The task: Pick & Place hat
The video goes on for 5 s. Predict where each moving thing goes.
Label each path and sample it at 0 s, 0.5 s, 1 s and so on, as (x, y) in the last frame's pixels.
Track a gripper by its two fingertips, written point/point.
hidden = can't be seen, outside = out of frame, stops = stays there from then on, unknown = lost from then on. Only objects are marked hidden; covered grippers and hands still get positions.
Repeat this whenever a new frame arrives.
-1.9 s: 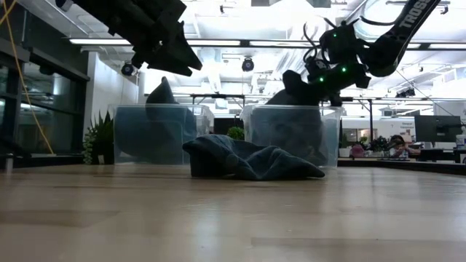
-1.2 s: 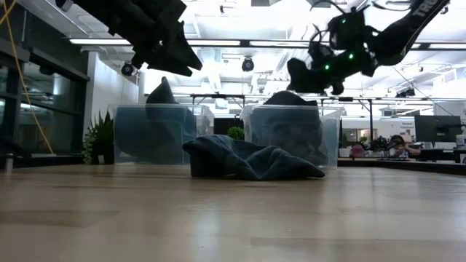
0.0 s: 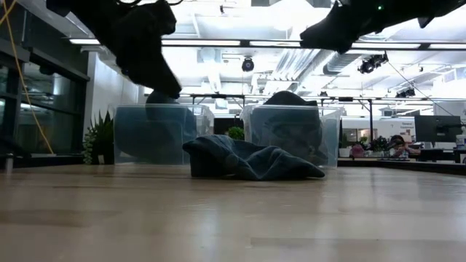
dark blue hat: (246, 160) (246, 160) (246, 160) (247, 160) (249, 159) (250, 157) (255, 149) (250, 131) (246, 116) (253, 100) (255, 92)
robot's left gripper: (180, 95)/(182, 89) (177, 132)/(171, 135) (191, 140)/(190, 143) (197, 142)/(204, 140) (197, 151)/(207, 144) (201, 148)/(202, 148) (218, 128)/(218, 128) (217, 89)/(217, 89) (225, 67)/(225, 67) (235, 55)/(235, 55) (246, 43)/(246, 43)
robot's right gripper: (300, 36)/(300, 43) (311, 24)/(306, 34) (317, 21)/(310, 31) (323, 16)/(314, 28) (321, 43)/(311, 52) (306, 49)/(300, 58) (303, 56)/(300, 67) (300, 82)/(298, 85) (288, 84)/(286, 69) (273, 81)/(275, 64) (264, 90)/(269, 75)

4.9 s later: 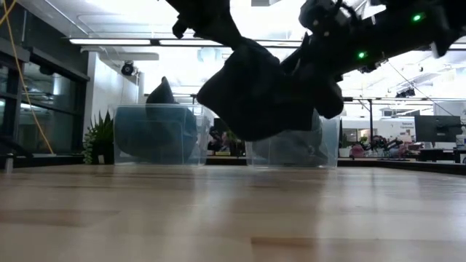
dark blue hat: (255, 93) (256, 90) (253, 90) (251, 91) (263, 95) (267, 60) (266, 19) (258, 0) (253, 0) stops
robot's left gripper: (243, 46)/(243, 46) (255, 36)/(255, 36) (256, 36)/(256, 36) (256, 37)/(259, 35) (235, 18)/(241, 9) (189, 34)/(196, 28) (190, 26)/(196, 17) (206, 13)/outside (205, 8)/outside outside outside
robot's right gripper: (269, 88)/(274, 72) (255, 93)/(260, 79) (250, 92)/(253, 85) (250, 85)/(250, 85) (253, 87)/(253, 86) (250, 46)/(250, 46) outside outside outside outside outside

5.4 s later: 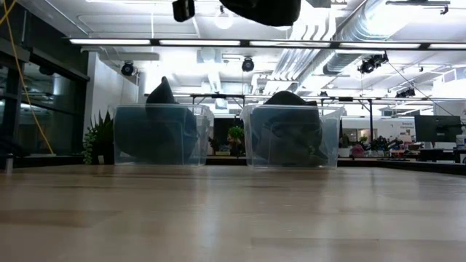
dark blue hat: (255, 0) (249, 0) (240, 0) (233, 0) (232, 0) (230, 17) (214, 40) (199, 62) (190, 85) (183, 103) (177, 115)
robot's left gripper: outside outside outside outside outside outside (194, 15)/(195, 14) (182, 31)/(182, 31) (184, 59)/(184, 59) (175, 76)/(175, 76) (177, 93)/(178, 93)
robot's right gripper: outside outside outside outside outside (271, 4)/outside (290, 18)/(301, 3) (288, 33)/(299, 19) (290, 44)/(301, 31) (293, 52)/(304, 39) (293, 57)/(303, 45)

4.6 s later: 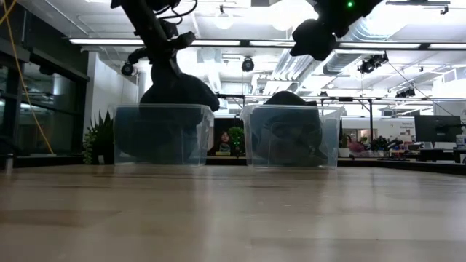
dark blue hat: (181, 106) (175, 118) (167, 124) (165, 125) stops
robot's left gripper: (176, 78)/(176, 78) (175, 97)/(176, 97) (170, 110)/(170, 110) (166, 111)/(175, 112) (158, 88)/(172, 89) (162, 62)/(173, 60) (162, 35)/(165, 32) (143, 35)/(144, 31) (137, 44)/(137, 40) (131, 52)/(130, 49) (120, 71)/(118, 67)
robot's right gripper: (293, 53)/(303, 41) (293, 57)/(303, 46) (294, 60)/(303, 49) (293, 62)/(302, 51) (292, 64)/(300, 53) (282, 57)/(291, 50) (311, 21)/(315, 24) (339, 19)/(342, 26) (341, 25)/(339, 40) (344, 38)/(340, 53) (352, 49)/(346, 62)

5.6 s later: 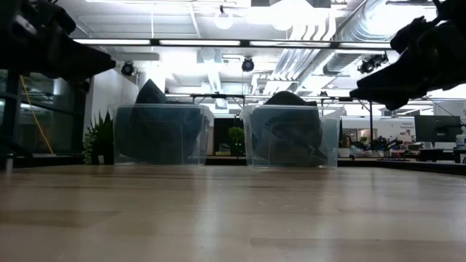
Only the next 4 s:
robot's left gripper: (113, 67)/(110, 62) (101, 62)/(94, 58) (96, 60)/(87, 58) (103, 62)/(96, 60) stops

